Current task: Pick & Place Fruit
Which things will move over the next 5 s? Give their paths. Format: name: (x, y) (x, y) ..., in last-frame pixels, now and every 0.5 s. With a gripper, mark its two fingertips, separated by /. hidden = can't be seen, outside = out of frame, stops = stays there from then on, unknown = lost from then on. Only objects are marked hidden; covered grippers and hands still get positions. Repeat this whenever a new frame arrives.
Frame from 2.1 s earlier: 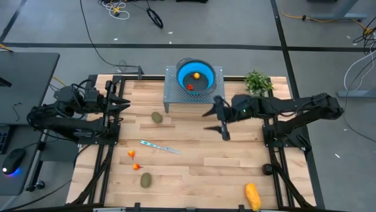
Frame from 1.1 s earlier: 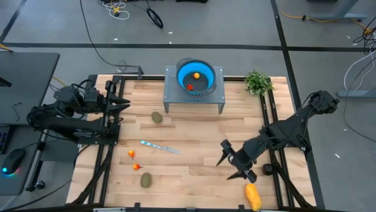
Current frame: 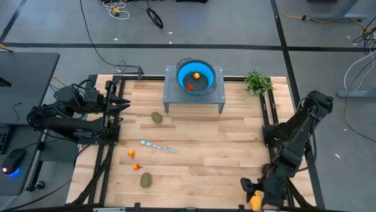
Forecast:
robot's right gripper: (262, 206)/(248, 202) (267, 207)/(254, 209) (264, 203)/(251, 206) (258, 196)/(246, 200) (254, 195)/(242, 198) (251, 192)/(239, 195) (251, 192)/(239, 195) (250, 192)/(240, 194) stops

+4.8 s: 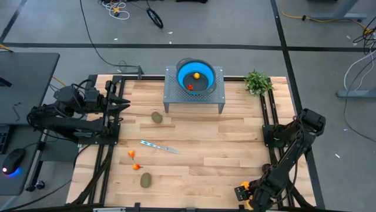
yellow papaya: (248, 196) (249, 201) (250, 206) (247, 206) (237, 201) (225, 192) (212, 175) (203, 149) (201, 127) (202, 109) (202, 94)
robot's right gripper: (252, 193)/(242, 195) (254, 201)/(243, 202) (255, 205)/(244, 205) (253, 209)/(242, 206) (240, 205)/(229, 197) (229, 198)/(220, 187) (215, 180)/(209, 168) (203, 157)/(201, 145) (201, 133)/(202, 121) (200, 113)/(203, 103) (199, 105)/(203, 96)

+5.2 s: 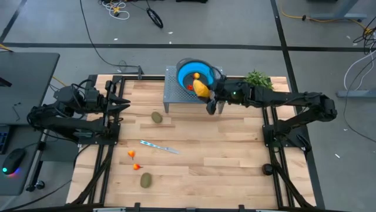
yellow papaya: (201, 90) (206, 71) (205, 69) (202, 68) (200, 68) (199, 69) (199, 69) (196, 82) stops
robot's right gripper: (199, 97)/(204, 88) (202, 79)/(208, 71) (201, 76)/(208, 69) (196, 74)/(203, 67) (197, 74)/(203, 67) (195, 76)/(201, 69) (195, 77)/(202, 69) (195, 77)/(202, 69) (195, 78)/(201, 68) (191, 91)/(195, 79) (190, 105)/(192, 93)

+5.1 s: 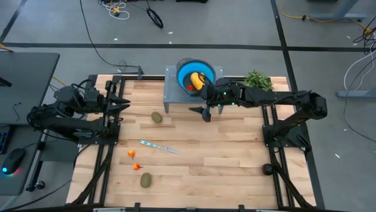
robot's right gripper: (190, 109)/(191, 96) (190, 125)/(190, 111) (206, 144)/(203, 129) (222, 167)/(214, 153) (233, 178)/(224, 164) (239, 181)/(230, 168) (247, 178)/(238, 164) (250, 177)/(242, 163) (256, 173)/(251, 160) (262, 175)/(257, 162) (268, 175)/(263, 161)

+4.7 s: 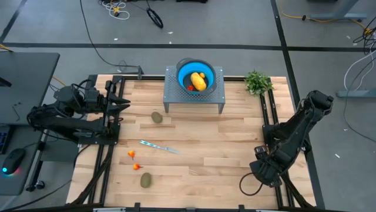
robot's right gripper: (265, 176)/(260, 163) (268, 174)/(263, 160) (268, 176)/(263, 162) (269, 177)/(264, 164) (269, 177)/(265, 164) (269, 176)/(265, 165) (269, 176)/(265, 166) (267, 177)/(263, 167) (264, 176)/(260, 167) (255, 175)/(250, 166) (245, 171)/(240, 161)

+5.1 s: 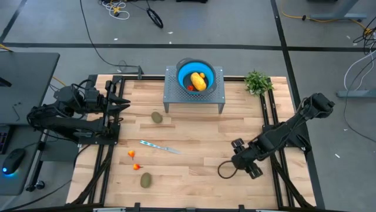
dark round fruit: hidden hidden (215, 143) (213, 125) (211, 107) (210, 95) (200, 82) (198, 77) (194, 75) (190, 73) (187, 71)
robot's right gripper: (242, 169)/(237, 159) (226, 163)/(222, 153) (213, 147)/(211, 137) (207, 130)/(206, 119) (211, 112)/(212, 101) (210, 100)/(211, 90) (198, 87)/(202, 78) (197, 82)/(200, 73) (195, 71)/(200, 62) (187, 73)/(191, 65) (185, 75)/(190, 66)

